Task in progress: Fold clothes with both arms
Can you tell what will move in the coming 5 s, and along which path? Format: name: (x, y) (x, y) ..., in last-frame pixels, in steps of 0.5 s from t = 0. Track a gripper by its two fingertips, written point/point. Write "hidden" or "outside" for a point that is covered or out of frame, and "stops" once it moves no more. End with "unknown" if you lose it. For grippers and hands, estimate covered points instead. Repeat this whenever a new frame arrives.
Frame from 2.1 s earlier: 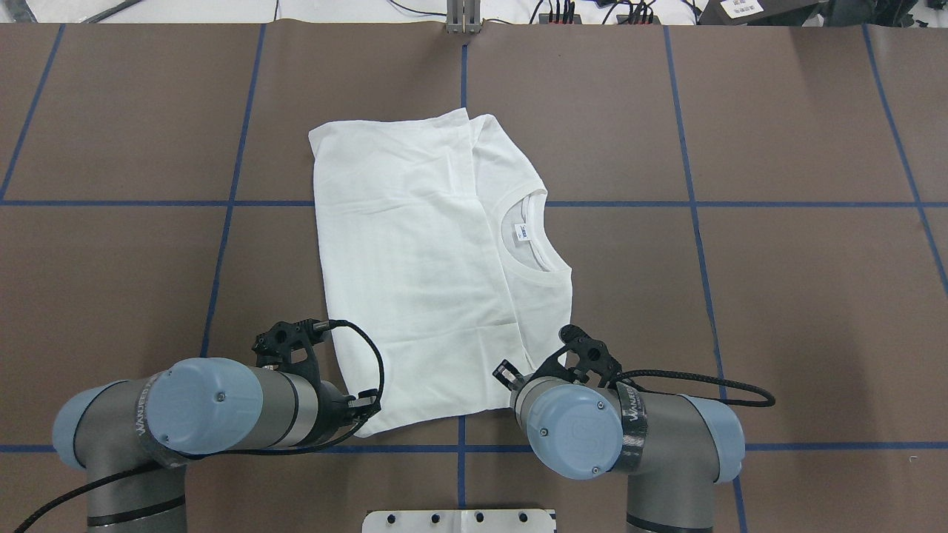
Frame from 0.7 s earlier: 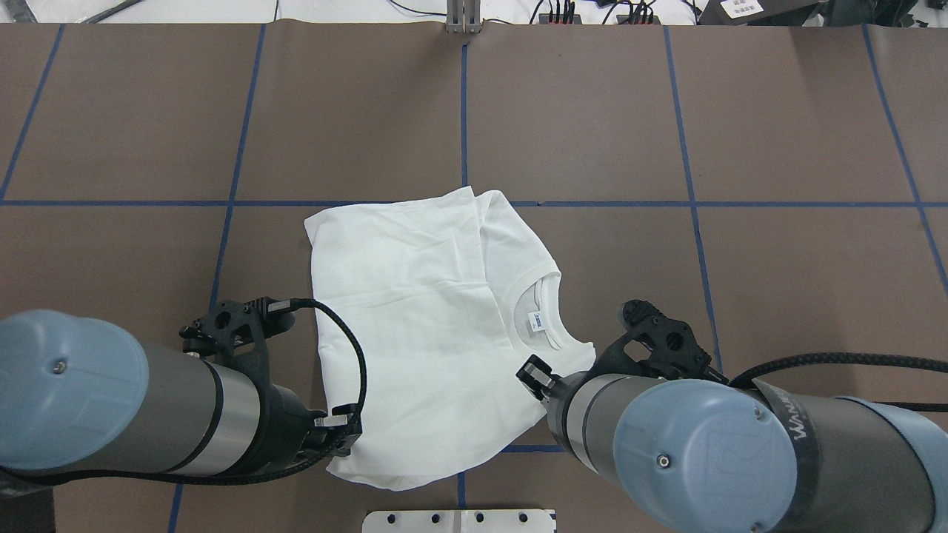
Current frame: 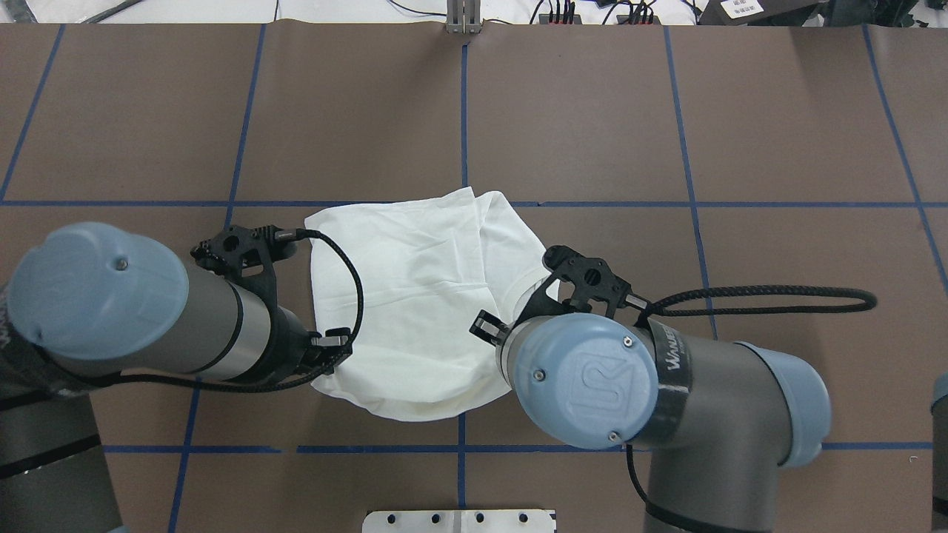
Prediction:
white T-shirt: (428, 306) (429, 292) (430, 283) (428, 273) (425, 262) stops
robot's left gripper: (329, 368)/(330, 368) (317, 297)/(318, 297) (319, 251)/(320, 251) (315, 229)/(316, 229) (314, 218)/(314, 218) (294, 209)/(331, 209) (304, 245)/(360, 247) (310, 253)/(364, 256) (304, 239)/(356, 240) (284, 162)/(336, 162) (237, 104)/(291, 114)
robot's right gripper: (516, 347)/(518, 349) (491, 284)/(493, 285) (483, 239)/(485, 240) (473, 209)/(475, 210) (480, 204)/(481, 204) (462, 194)/(494, 208) (459, 192)/(511, 213) (458, 191)/(511, 211) (454, 189)/(506, 210) (454, 190)/(507, 211) (447, 193)/(500, 213)

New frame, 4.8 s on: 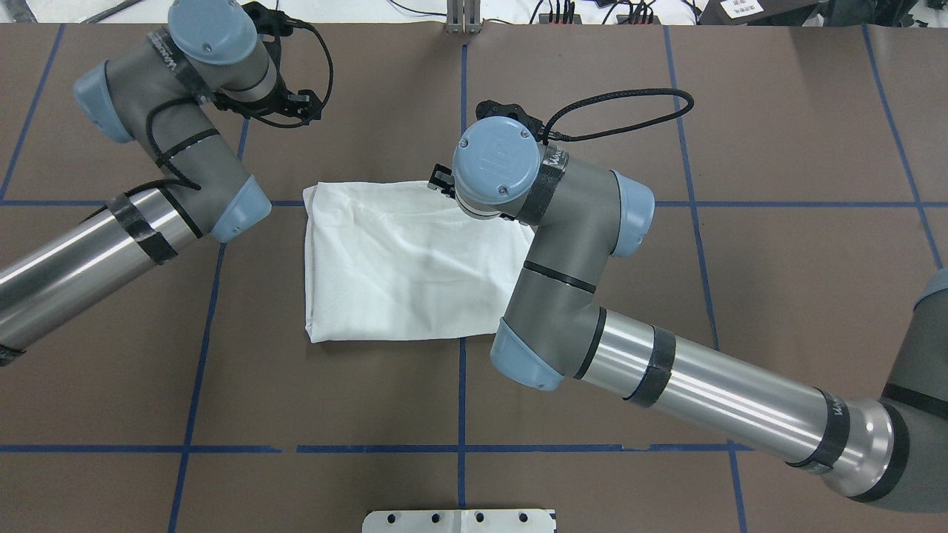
robot's left gripper: (250, 114)/(304, 120) (200, 96)/(254, 111) (193, 97)/(247, 113) stops
robot's right gripper: (452, 193)/(504, 213) (425, 184)/(476, 203) (411, 191)/(456, 207) (407, 219)/(434, 228) (426, 220)/(426, 220) (435, 198)/(435, 198) (440, 190)/(441, 191) (430, 192)/(460, 213) (438, 197)/(469, 224) (441, 204)/(467, 228) (446, 212)/(462, 226)

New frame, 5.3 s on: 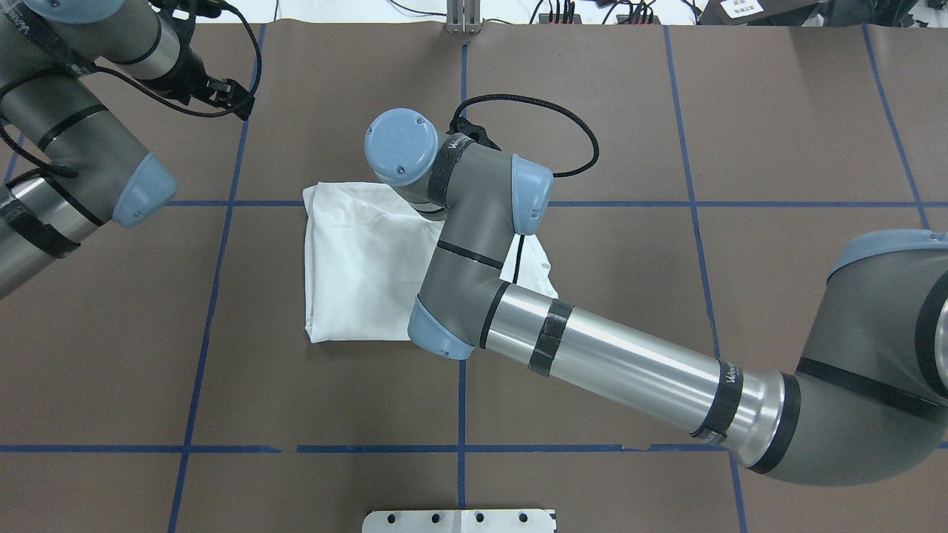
robot's left gripper: (191, 100)/(245, 115) (191, 100)/(245, 115) (192, 100)/(246, 114) (191, 106)/(245, 120) (171, 114)/(225, 131) (77, 95)/(131, 124) outside outside outside outside outside
robot's right gripper: (454, 216)/(455, 217) (461, 201)/(463, 202) (473, 191)/(475, 192) (462, 167)/(501, 184) (541, 148)/(597, 154) (699, 140)/(756, 130) (874, 159)/(926, 138) outside outside outside outside

